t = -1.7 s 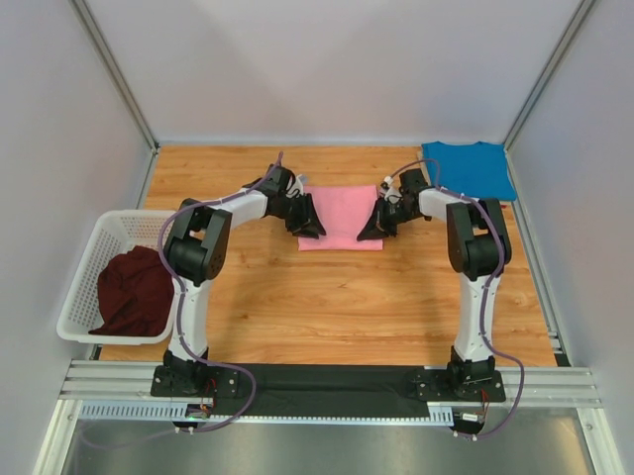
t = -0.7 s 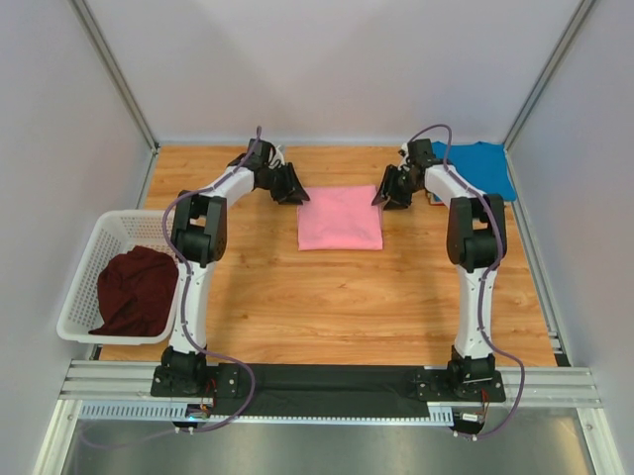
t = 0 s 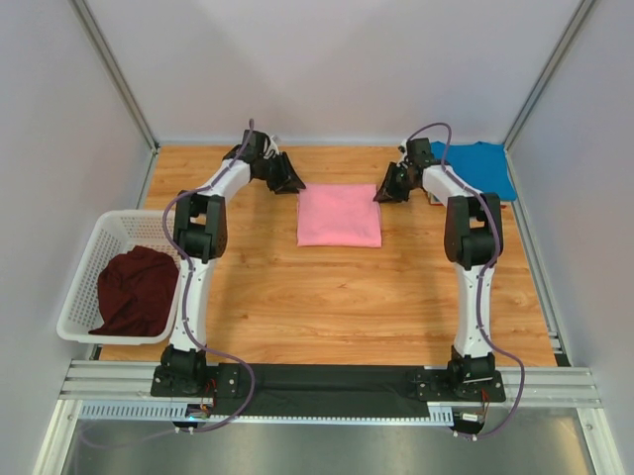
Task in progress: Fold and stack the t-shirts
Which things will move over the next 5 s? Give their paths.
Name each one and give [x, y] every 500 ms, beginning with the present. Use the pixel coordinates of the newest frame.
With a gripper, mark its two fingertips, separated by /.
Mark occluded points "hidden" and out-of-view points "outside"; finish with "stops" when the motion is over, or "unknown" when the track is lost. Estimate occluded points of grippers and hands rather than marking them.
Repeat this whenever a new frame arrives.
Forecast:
folded pink t-shirt: [339, 215] [339, 215] [339, 215] [339, 215] [339, 215] [339, 216] [338, 224] [338, 233] [338, 242] stops
robot's left gripper: [299, 191]/[305, 187] [285, 191]/[292, 187] [281, 252]/[290, 248] [291, 250]/[301, 244] [291, 248]/[302, 242] [299, 246]/[299, 246] [291, 270]/[294, 268] [276, 280]/[285, 276] [266, 287]/[276, 284] [263, 292]/[273, 289] [264, 292]/[273, 289]
robot's right gripper: [376, 200]/[379, 201] [378, 207]/[391, 214] [384, 235]/[397, 241] [378, 247]/[390, 254] [373, 240]/[382, 247] [377, 245]/[377, 245] [372, 277]/[379, 280] [377, 236]/[390, 241] [375, 219]/[388, 223] [376, 225]/[390, 230] [371, 227]/[386, 231]

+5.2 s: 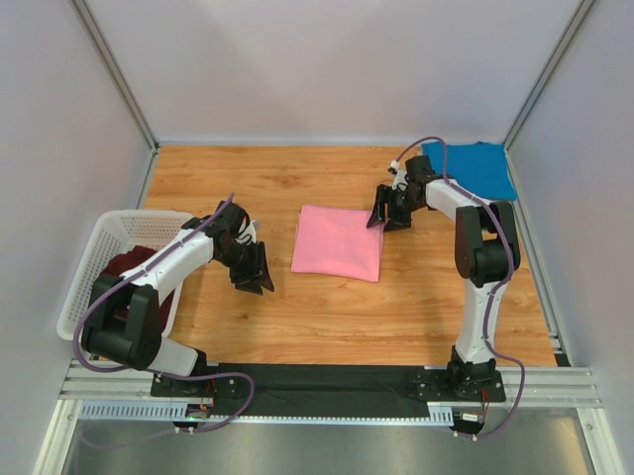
folded pink t-shirt: [338, 242] [338, 242] [356, 232] [397, 201] [421, 186] [452, 172] [461, 162] [464, 160] stops
robot's left gripper: [264, 292]/[273, 289] [264, 291]/[274, 288] [267, 289]/[276, 286] [271, 292]/[280, 289] [272, 296]/[281, 292] [277, 288]/[286, 284] [281, 290]/[290, 286] [285, 284]/[294, 280] [289, 285]/[298, 281] [296, 260]/[306, 256] [299, 253]/[309, 249]
robot's right gripper: [368, 227]/[384, 230] [373, 231]/[376, 232] [388, 215]/[388, 215] [420, 177]/[420, 177] [445, 161]/[445, 161] [491, 135]/[492, 135] [491, 137]/[492, 137] [499, 137]/[499, 137] [501, 135]/[510, 136] [494, 136]/[509, 141] [446, 132]/[456, 135]

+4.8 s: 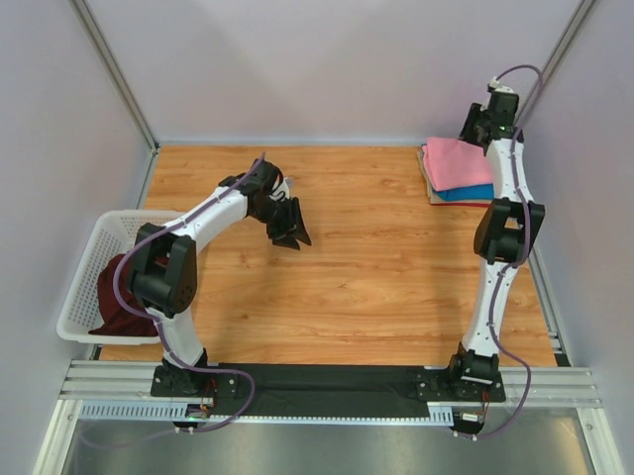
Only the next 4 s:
robot's left gripper: [301, 248]/[311, 244] [297, 258]/[306, 254] [291, 264]/[300, 259] [288, 265]/[297, 261] [284, 266]/[293, 261] [284, 266]/[293, 262] [290, 203]/[298, 199] [267, 210]/[289, 200] [261, 224]/[283, 220]
robot's right gripper: [463, 135]/[474, 138] [425, 146]/[434, 148] [426, 139]/[434, 140] [427, 142]/[435, 143] [432, 138]/[432, 138] [420, 139]/[420, 139] [405, 121]/[428, 131] [415, 184]/[446, 201] [413, 211]/[441, 228]

